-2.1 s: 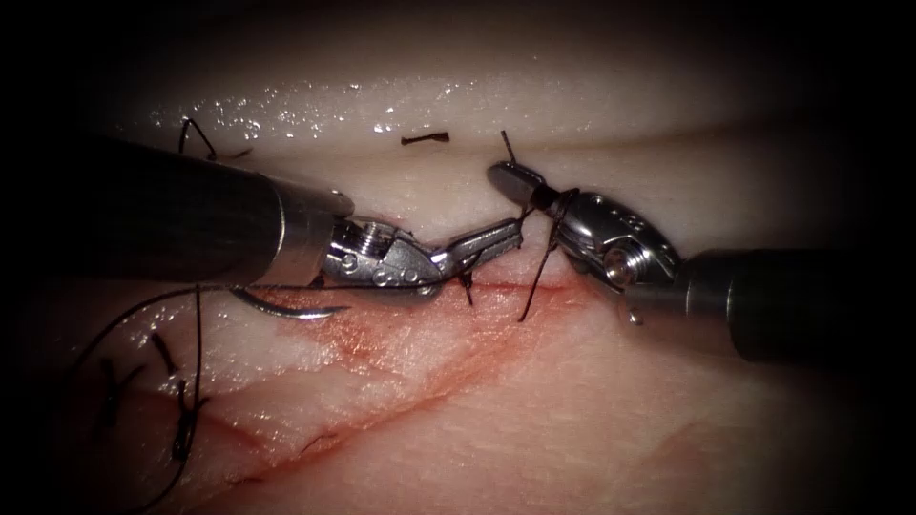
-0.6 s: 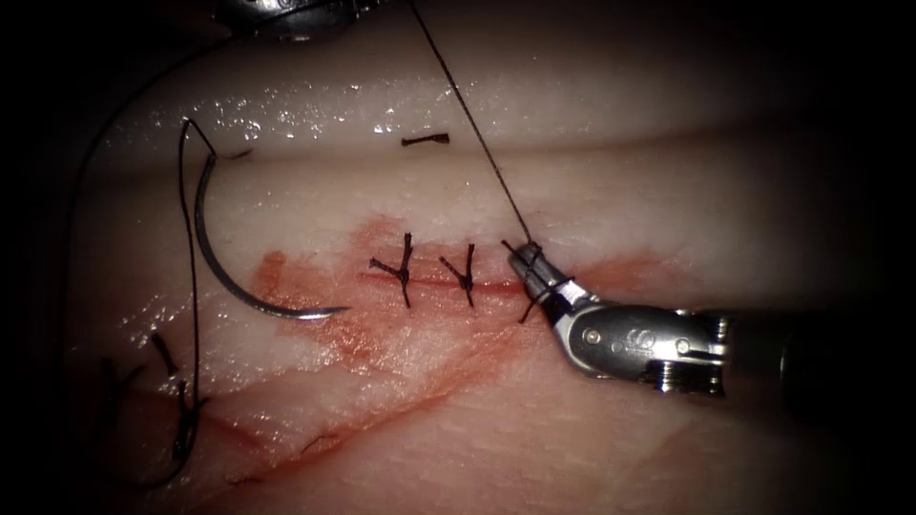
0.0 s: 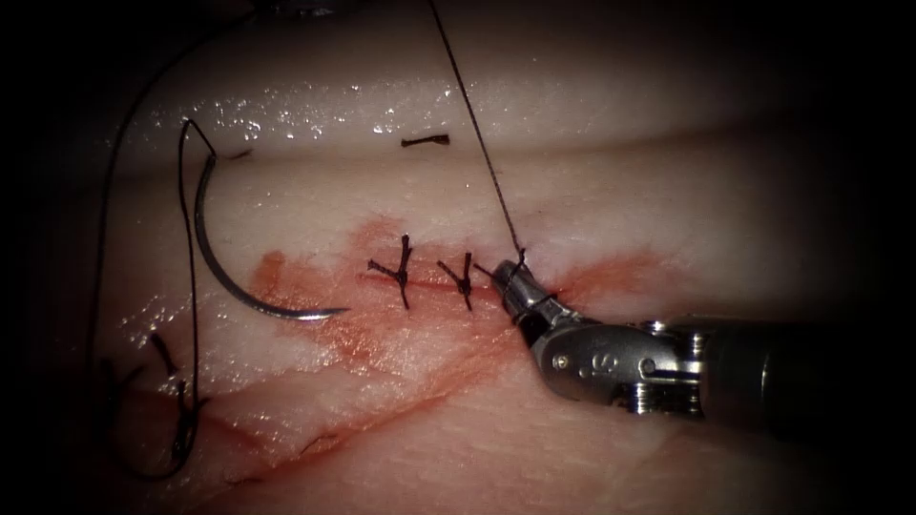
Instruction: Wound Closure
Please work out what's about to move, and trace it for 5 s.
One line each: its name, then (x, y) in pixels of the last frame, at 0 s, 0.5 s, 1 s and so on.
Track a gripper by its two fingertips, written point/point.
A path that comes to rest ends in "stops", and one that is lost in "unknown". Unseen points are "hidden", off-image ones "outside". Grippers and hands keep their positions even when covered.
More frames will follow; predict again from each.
black suture thread: (272, 197) (274, 198) (275, 199) (275, 199) (273, 199) (277, 197) (280, 200) (278, 210) (272, 223) (275, 257) (272, 288)
left gripper: outside outside outside outside outside outside outside outside (490, 57)/(491, 73) (524, 152)/(525, 170) (507, 212)/(508, 230)
right gripper: (497, 272)/(510, 262) (510, 275)/(523, 265) (516, 283)/(529, 272) (509, 292)/(521, 281) (504, 290)/(516, 281) (508, 283)/(522, 276) (510, 292)/(525, 284) (507, 303)/(521, 295) (501, 293)/(515, 285) (469, 300)/(479, 292) (457, 286)/(469, 278)

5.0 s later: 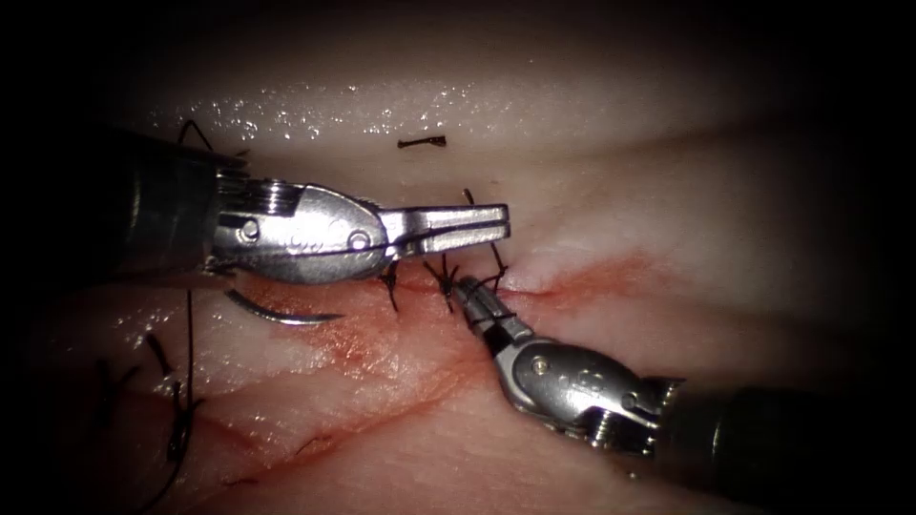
black suture thread: (272, 288) (274, 289) (276, 293) (283, 307) (289, 321) (294, 327) (295, 323) (294, 303) (288, 259) (282, 215) (279, 197)
left gripper: (507, 212)/(508, 230) (497, 215)/(499, 233) (492, 224)/(493, 241) (504, 259)/(504, 275) (515, 293)/(516, 309) (516, 293)/(515, 308) (499, 241)/(496, 257) (490, 210)/(485, 226) outside outside outside
right gripper: (457, 286)/(469, 278) (468, 290)/(482, 282) (478, 292)/(492, 285) (476, 288)/(490, 281) (474, 283)/(488, 276) (470, 281)/(485, 274) (465, 283)/(480, 276) (467, 281)/(481, 274) (477, 273)/(492, 265) (488, 264)/(504, 257) (492, 267)/(509, 259)

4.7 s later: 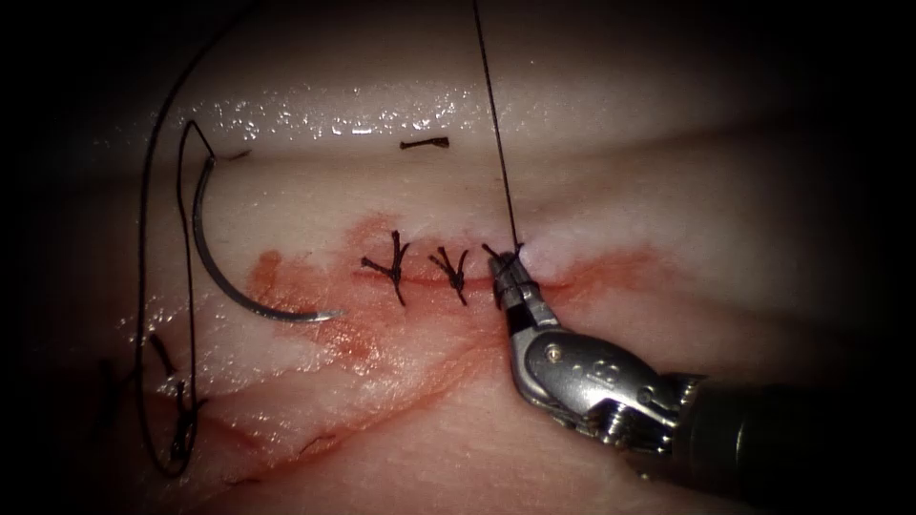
black suture thread: (279, 197) (279, 197) (290, 195) (316, 189) (319, 189) (289, 222) (285, 232) (282, 253) (293, 292) (312, 296) (320, 277)
left gripper: outside outside outside outside outside outside (501, 35)/(501, 56) (500, 137)/(499, 159) (479, 273)/(479, 295) (461, 300)/(460, 317) (484, 229)/(483, 245)
right gripper: (492, 260)/(508, 253) (492, 271)/(509, 263) (496, 301)/(512, 293) (504, 359)/(518, 353) (497, 352)/(512, 345) (462, 393)/(540, 342) (444, 344)/(483, 293) (378, 252)/(386, 237) (353, 172)/(360, 159) (409, 158)/(416, 142) (508, 206)/(511, 190)

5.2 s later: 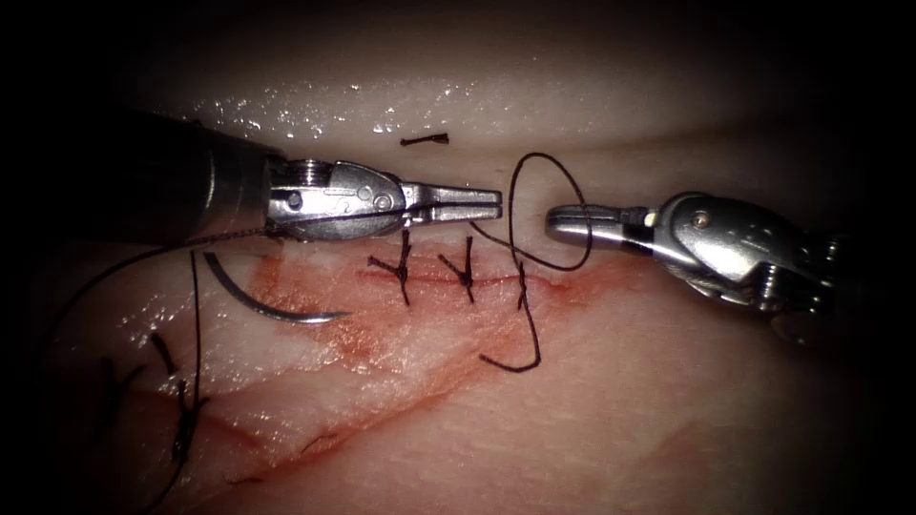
black suture thread: (322, 269) (318, 273) (314, 277) (311, 280) (308, 284) (306, 287) (305, 294) (302, 326) (322, 346) stops
left gripper: (501, 197)/(501, 213) (518, 202)/(518, 217) (535, 206)/(535, 221) (545, 207)/(545, 221) (534, 212)/(534, 226) (522, 219)/(522, 233) (503, 238)/(502, 252) (467, 342)/(466, 356) outside outside outside
right gripper: (548, 229)/(550, 213) (498, 274)/(496, 252) (447, 319)/(443, 291) (432, 380)/(415, 297) (452, 401)/(435, 321) (468, 412)/(451, 336) (469, 389)/(461, 353) (473, 339)/(470, 325) (492, 299)/(490, 286) (502, 256)/(499, 242) (505, 223)/(503, 210)

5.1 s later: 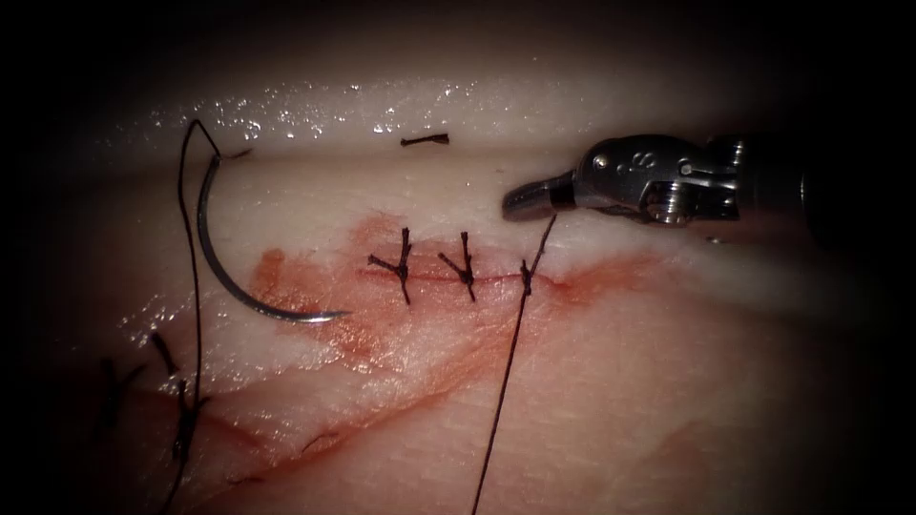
black suture thread: (321, 342) (321, 340) (322, 339) (322, 344) (319, 338) (323, 263) (314, 257) (307, 265) (310, 275) (313, 285) (315, 290)
left gripper: outside outside outside outside (516, 303)/(514, 329) (629, 141)/(628, 162) (622, 136)/(619, 153) (569, 195)/(568, 211) (564, 221)/(563, 237) (559, 248)/(558, 263) (558, 262)/(557, 278)
right gripper: (505, 215)/(504, 202) (497, 196)/(496, 183) (509, 213)/(512, 171) (519, 245)/(529, 170) (477, 273)/(494, 207) (394, 293)/(399, 277) (409, 323)/(415, 307) (481, 255)/(492, 237) (505, 237)/(537, 211) (528, 220)/(582, 185) (544, 211)/(592, 181)

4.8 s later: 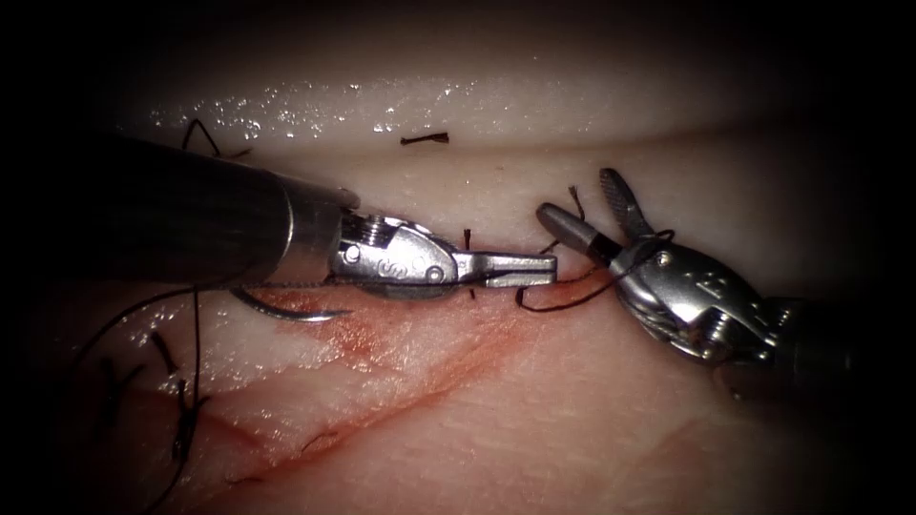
black suture thread: (315, 290) (315, 290) (315, 290) (303, 262) (291, 228) (282, 200) (288, 197) (294, 194) (300, 196) (302, 217) (303, 224)
left gripper: (557, 262)/(555, 278) (560, 263)/(559, 278) (557, 263)/(555, 278) (512, 172)/(511, 186) outside outside outside outside outside outside outside
right gripper: (541, 210)/(605, 172) (547, 211)/(576, 191) (547, 215)/(558, 205) (535, 195)/(548, 185) (520, 250)/(533, 241) (507, 302)/(523, 291) (501, 337)/(534, 312) (495, 372)/(545, 334) (490, 383)/(553, 335) (486, 298)/(550, 253) (476, 257)/(539, 215)

